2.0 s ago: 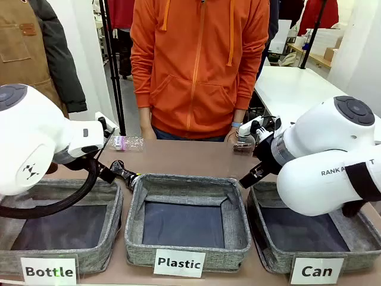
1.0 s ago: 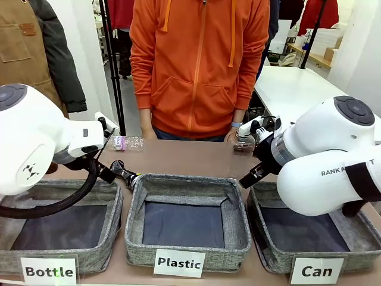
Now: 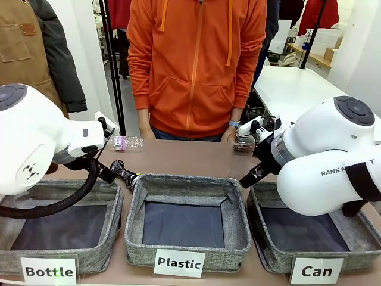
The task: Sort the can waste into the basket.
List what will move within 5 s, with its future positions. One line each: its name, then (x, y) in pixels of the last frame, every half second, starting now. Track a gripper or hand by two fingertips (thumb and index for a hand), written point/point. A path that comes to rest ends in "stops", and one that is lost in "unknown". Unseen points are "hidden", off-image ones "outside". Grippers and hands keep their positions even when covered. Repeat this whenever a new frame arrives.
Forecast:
large clear plastic bottle: (240, 159) (240, 159) (240, 159) (240, 159) (240, 159) (240, 159) (214, 144) (201, 187) (188, 229) (190, 233) (190, 234)
hand on the left: (154, 145)/(149, 153) (154, 145)/(149, 153) (154, 145)/(149, 153) (154, 145)/(149, 153) (155, 145)/(150, 153) (154, 145)/(149, 153) (152, 144)/(148, 152) (151, 143)/(147, 151) (150, 142)/(146, 150) (146, 143)/(142, 151) (139, 143)/(135, 151)
hand on the right: (221, 144)/(226, 153) (221, 144)/(226, 153) (222, 144)/(226, 153) (219, 129)/(220, 138) (235, 119)/(250, 129) (221, 138)/(254, 164) (228, 125)/(216, 157) (226, 141)/(219, 171) (224, 156)/(221, 186) (217, 122)/(211, 132) (214, 135)/(214, 142)
robot's left gripper: (113, 181)/(92, 167) (117, 171)/(97, 160) (8, 151)/(15, 140) outside outside outside outside (38, 142)/(32, 144) (55, 140)/(47, 142) (30, 140)/(31, 143) (94, 140)/(85, 135)
robot's right gripper: (262, 167)/(242, 181) (280, 166)/(259, 176) (348, 142)/(341, 124) outside outside stops

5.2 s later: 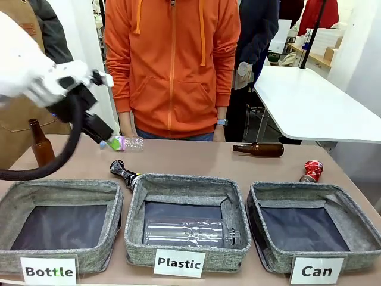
brown glass bottle: (260, 150) (260, 150) (260, 150) (260, 150) (260, 150) (260, 150) (243, 135) (222, 117) (206, 102) (198, 92) (191, 90)
hand on the left: (136, 142)/(132, 151) (135, 142)/(130, 151) (137, 142)/(133, 150) (139, 142)/(135, 150) (150, 143)/(145, 151) (151, 143)/(146, 151) (161, 134)/(157, 143) (173, 123)/(171, 133) (184, 107)/(186, 120) (196, 83)/(202, 102) (188, 83)/(195, 98)
hand on the right: (214, 144)/(217, 153) (212, 144)/(215, 153) (212, 142)/(217, 149) (212, 140)/(218, 145) (238, 132)/(246, 139) (248, 141)/(259, 154) (232, 130)/(240, 143) (210, 114)/(214, 126) (199, 100)/(199, 113) (202, 89)/(198, 105) (215, 135)/(220, 140)
robot's left gripper: (118, 148)/(104, 142) (130, 156)/(110, 153) (132, 155)/(113, 151) (127, 158)/(125, 140) (112, 173)/(129, 153) (113, 173)/(130, 153) (115, 172)/(134, 153) (116, 175)/(135, 159) (117, 184)/(137, 170) (123, 180)/(129, 176) (118, 174)/(123, 170)

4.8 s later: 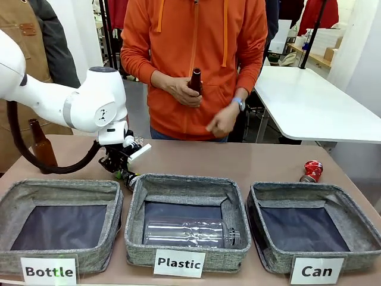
crushed black Pepsi can: (126, 175) (118, 164) (37, 131) hidden hidden hidden (152, 101) (244, 144) (242, 137) (304, 164) (325, 180)
brown glass bottle: (194, 87) (186, 95) (138, 128) (82, 191) (71, 219) (65, 223) (54, 228) (56, 226) stops
hand on the left: (190, 80)/(199, 95) (185, 89)/(190, 103) (145, 120)/(135, 139) (92, 186)/(71, 201) (78, 205)/(61, 224) (90, 184)/(72, 196) (141, 137)/(135, 147) (135, 140)/(130, 148) (134, 142)/(129, 150) (136, 142)/(132, 150) (139, 142)/(135, 150)
hand on the right: (208, 129)/(214, 133) (226, 143)/(230, 151) (224, 143)/(228, 151) (222, 142)/(226, 149) (220, 141)/(223, 147) (217, 143)/(221, 150) (207, 142)/(211, 150) (205, 142)/(210, 150) (208, 143)/(212, 151) (211, 143)/(215, 151) (216, 144)/(219, 151)
robot's left gripper: (123, 175)/(124, 175) (111, 167)/(115, 164) (43, 144)/(47, 139) outside outside outside (114, 113)/(114, 109) (235, 155)/(234, 151) (231, 144)/(230, 140) (295, 173)/(294, 168) (321, 197)/(316, 184)

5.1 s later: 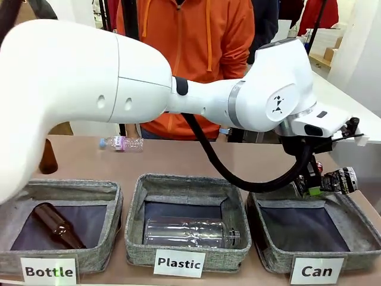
crushed black Pepsi can: (326, 182) (301, 240) stops
brown glass bottle: (43, 148) (43, 148) (43, 148) (61, 144) (84, 139) (131, 125) (151, 115) (142, 119) (114, 167) (90, 207) (84, 211)
hand on the left: (139, 142)/(135, 150) (148, 141)/(143, 149) (95, 129)/(78, 129) (91, 128)/(71, 130) (98, 130)/(78, 136) (145, 130)/(127, 130) (163, 111)/(141, 119) (155, 125)/(135, 129) (124, 161)/(105, 171) (101, 187)/(84, 202) (108, 177)/(93, 190)
hand on the right: (217, 144)/(220, 151) (225, 144)/(228, 152) (227, 145)/(230, 152) (227, 145)/(230, 152) (226, 144)/(229, 152) (224, 144)/(227, 152) (223, 144)/(226, 152) (223, 144)/(227, 152) (224, 144)/(227, 151) (223, 143)/(226, 151) (218, 143)/(222, 151)
robot's left gripper: (321, 197)/(313, 177) (325, 195)/(317, 177) (318, 190)/(307, 169) (295, 172)/(287, 158) (265, 163)/(257, 150) (218, 142)/(218, 153) (23, 131)/(64, 158) outside outside outside outside
robot's right gripper: outside outside outside outside outside (378, 158)/outside (320, 163)/(333, 138) (285, 150)/(291, 117) (335, 137)/(344, 103) (321, 140)/(328, 106) (321, 139)/(329, 106)

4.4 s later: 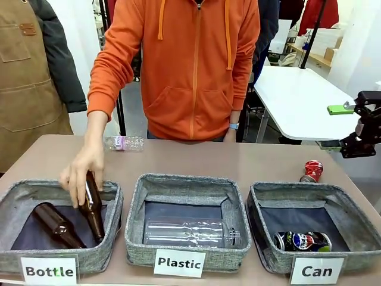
brown glass bottle: (58, 226) (53, 228) (48, 231) (43, 233) (39, 236) (36, 237) stops
brown glass bottle: (91, 206) (85, 211) (80, 215) (74, 219) (68, 224) (65, 226) stops
small water bottle with blue cap: (122, 143) (122, 143) (122, 143) (122, 143) (122, 143) (122, 143) (122, 143) (122, 143) (122, 143) (122, 143) (140, 133)
hand on the left: (100, 189)/(82, 204) (107, 179)/(91, 192) (113, 168)/(101, 180) (120, 157)/(111, 168) (127, 146)/(121, 156) (131, 140)/(127, 149) (132, 141)/(128, 149) (140, 136)/(134, 143) (157, 125)/(149, 128) (133, 139)/(124, 148) (145, 125)/(140, 143)
hand on the right: (224, 143)/(227, 151) (219, 143)/(223, 151) (214, 143)/(218, 151) (209, 143)/(213, 151) (205, 143)/(209, 151) (203, 143)/(207, 151) (206, 143)/(210, 151) (210, 143)/(214, 151) (218, 144)/(221, 151) stops
robot's left gripper: outside outside outside outside outside (24, 149)/(31, 166) (34, 155)/(39, 171) stops
robot's right gripper: (320, 140)/(328, 106) (321, 139)/(329, 106) (321, 139)/(329, 106) (321, 139)/(329, 106) (321, 140)/(329, 106) (321, 140)/(329, 106) (321, 140)/(329, 106) (321, 140)/(329, 106) (322, 146)/(312, 123) (363, 144)/(334, 130) (370, 150)/(339, 134)

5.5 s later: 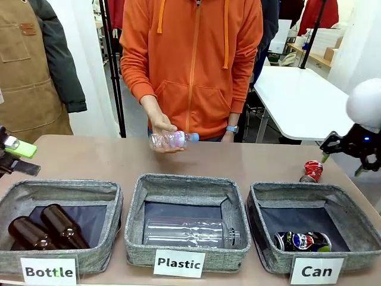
crushed black Pepsi can: (302, 242) (302, 242) (302, 242) (302, 242) (302, 242) (302, 242) (302, 242) (302, 242) (302, 242) (302, 242) (294, 230)
crushed red can: (311, 173) (311, 173) (311, 173) (311, 173) (312, 173) (320, 171) (330, 169) (340, 174) (349, 190) (359, 205) (341, 230)
small water bottle with blue cap: (173, 140) (189, 163) (174, 212) stops
hand on the left: (176, 129)/(184, 149) (183, 138)/(193, 153) (180, 132)/(196, 143) (171, 139)/(180, 139) (160, 137)/(155, 142) (147, 138)/(141, 145) (135, 140)/(130, 148) (129, 141)/(125, 150) (132, 142)/(128, 150) (135, 142)/(130, 150) (153, 142)/(149, 151)
hand on the right: (221, 144)/(225, 151) (223, 143)/(226, 151) (221, 143)/(225, 151) (218, 143)/(222, 151) (212, 143)/(216, 151) (207, 143)/(212, 151) (204, 143)/(208, 151) (203, 143)/(207, 151) (207, 143)/(211, 151) (211, 143)/(215, 151) (224, 144)/(227, 151)
robot's right gripper: (355, 173)/(325, 159) (335, 172)/(307, 161) (328, 177)/(301, 166) (318, 181)/(302, 174) (315, 178)/(307, 174) (315, 175)/(307, 172) (321, 154)/(313, 151) (347, 193)/(345, 195) (371, 209)/(380, 215) (354, 196)/(376, 210) (348, 190)/(368, 207)

